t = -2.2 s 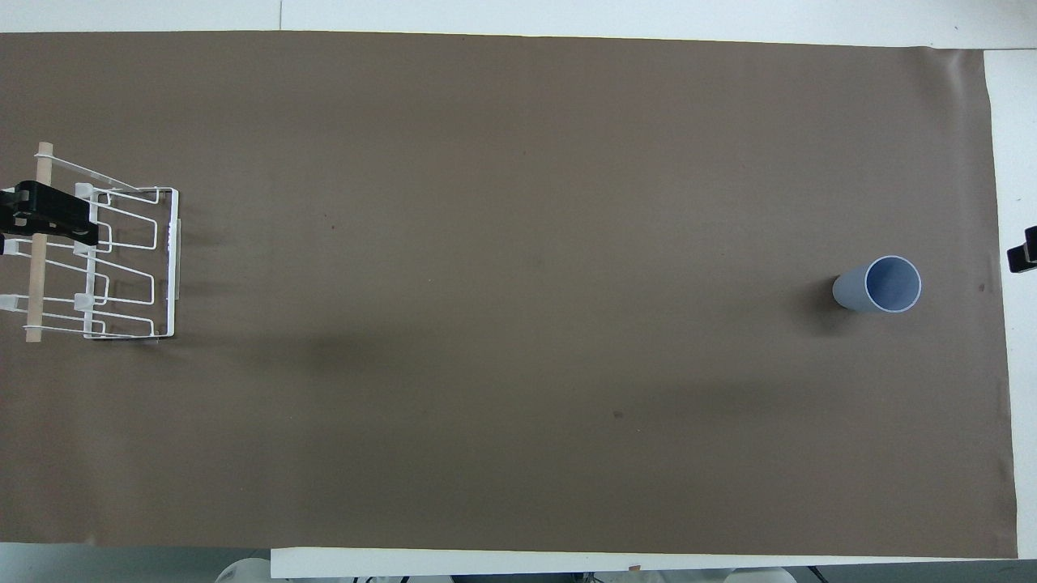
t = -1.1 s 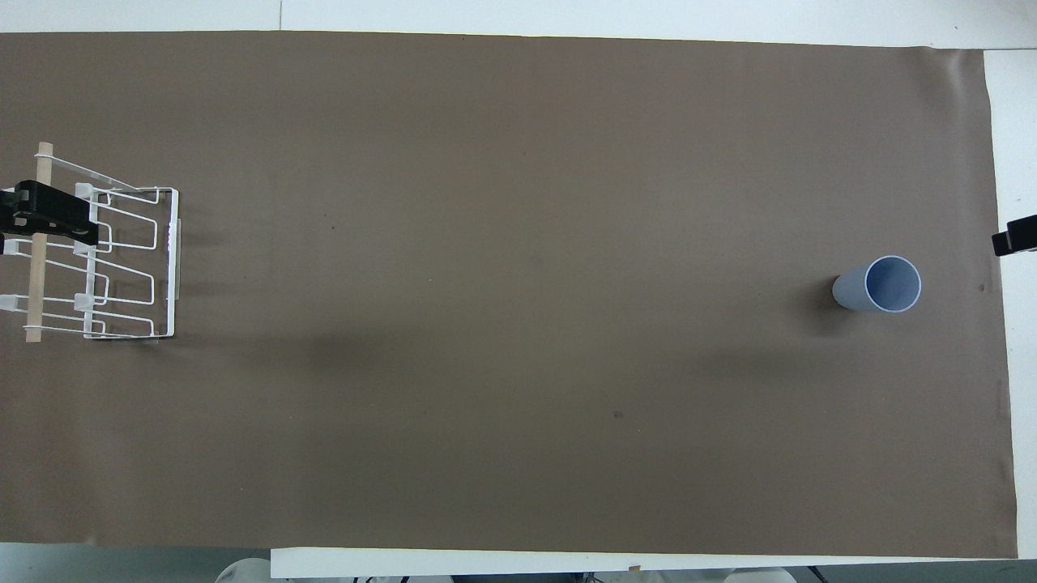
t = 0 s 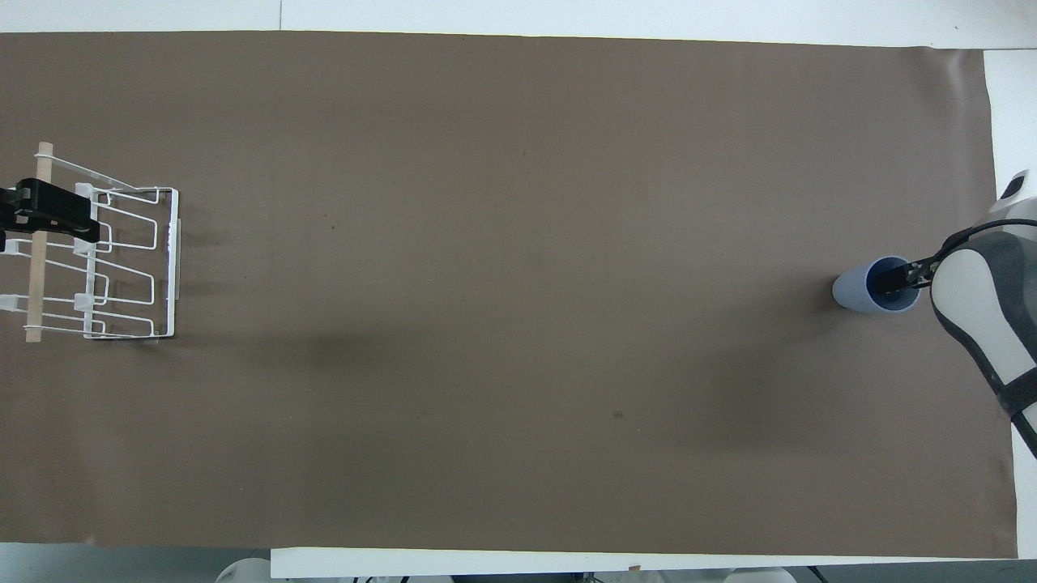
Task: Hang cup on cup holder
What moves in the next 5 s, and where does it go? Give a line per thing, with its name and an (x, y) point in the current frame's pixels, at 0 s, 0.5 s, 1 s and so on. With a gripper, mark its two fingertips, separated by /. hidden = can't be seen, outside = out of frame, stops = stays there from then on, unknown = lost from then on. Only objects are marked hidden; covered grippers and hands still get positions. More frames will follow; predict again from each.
blue plastic cup: (878, 285) (878, 285) (864, 281) (782, 252) (615, 234) (475, 243) (445, 262) (422, 274) stops
robot's left gripper: (79, 234)/outside (80, 234)/outside (80, 235)/outside (88, 240)/outside (203, 235)/(123, 274) (293, 205)/(266, 291) (344, 222)/(343, 306) (386, 229)/(380, 313) (398, 243)/(393, 325) (425, 245)/(417, 315) (430, 244)/(421, 312)
robot's right gripper: (932, 272)/(876, 284) (912, 278)/(885, 284) (900, 281)/(897, 282) (815, 253)/(812, 253) (641, 240)/(639, 238) (502, 263)/(500, 261) (475, 282)/(472, 280) (450, 295)/(447, 294) stops

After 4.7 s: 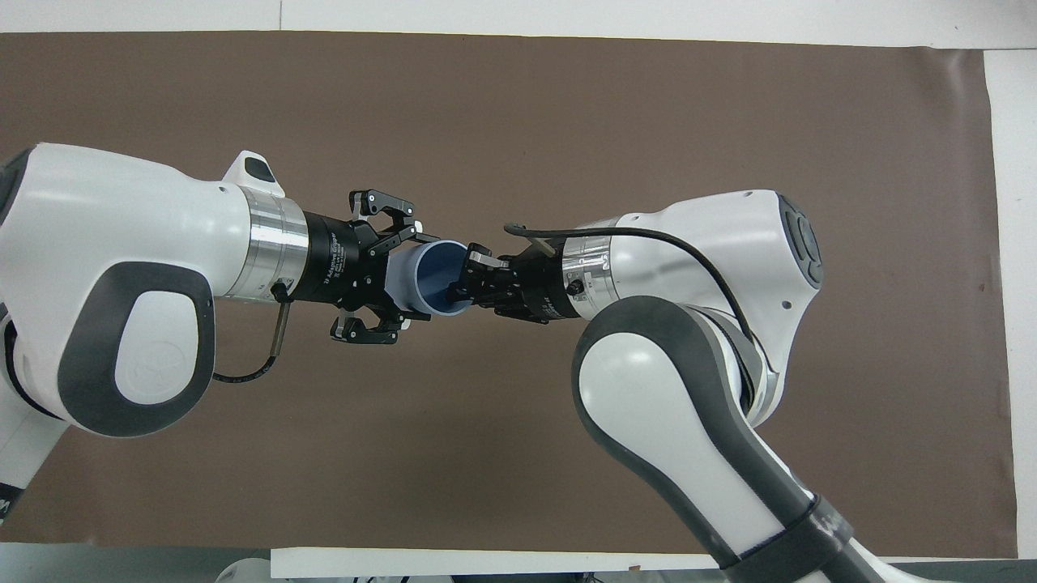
blue plastic cup: (426, 277) (428, 279) (427, 282) (421, 290) (291, 256) (163, 210) (76, 151) (62, 155) (62, 167) (72, 181) (102, 201)
robot's left gripper: (429, 243)/(420, 311) (432, 246)/(421, 313) (443, 253)/(430, 321) (418, 256)/(401, 320) (323, 255)/(291, 311) (195, 201)/(153, 252) (93, 138)/(56, 189) (54, 133)/(26, 187) (62, 145)/(38, 199) (74, 160)/(53, 214) (76, 161)/(54, 225)
robot's right gripper: (456, 296)/(453, 294) (458, 299)/(453, 296) (481, 306)/(436, 278) (544, 274)/(493, 234) (749, 257)/(691, 224) (971, 271)/(888, 260) outside/(990, 273) outside/(947, 275) outside/(962, 274) outside/(960, 278) outside/(969, 283)

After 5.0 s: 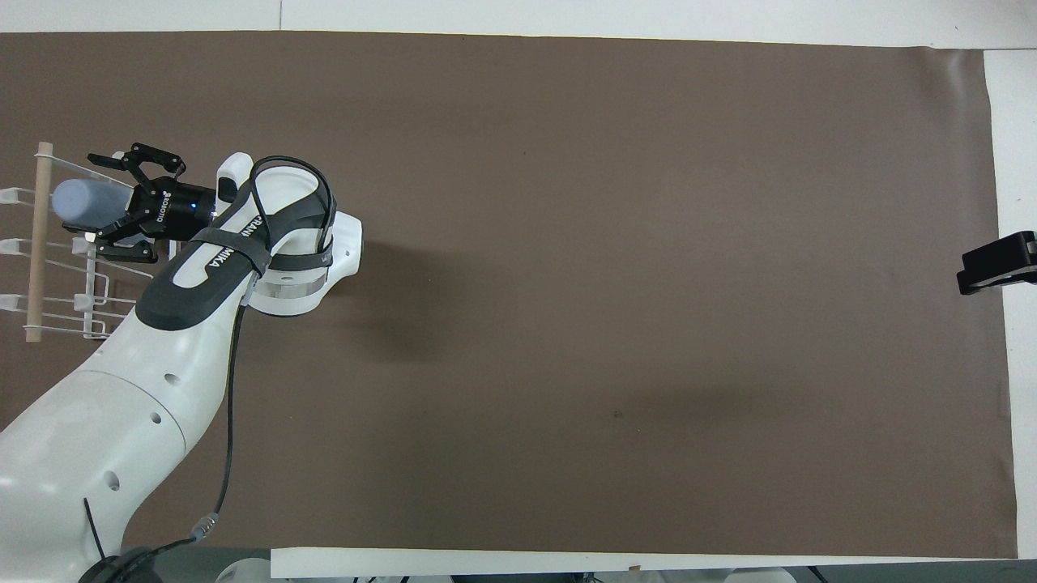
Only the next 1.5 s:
robot's left gripper: (76, 160)/(54, 225) (54, 125)/(42, 196) outside outside

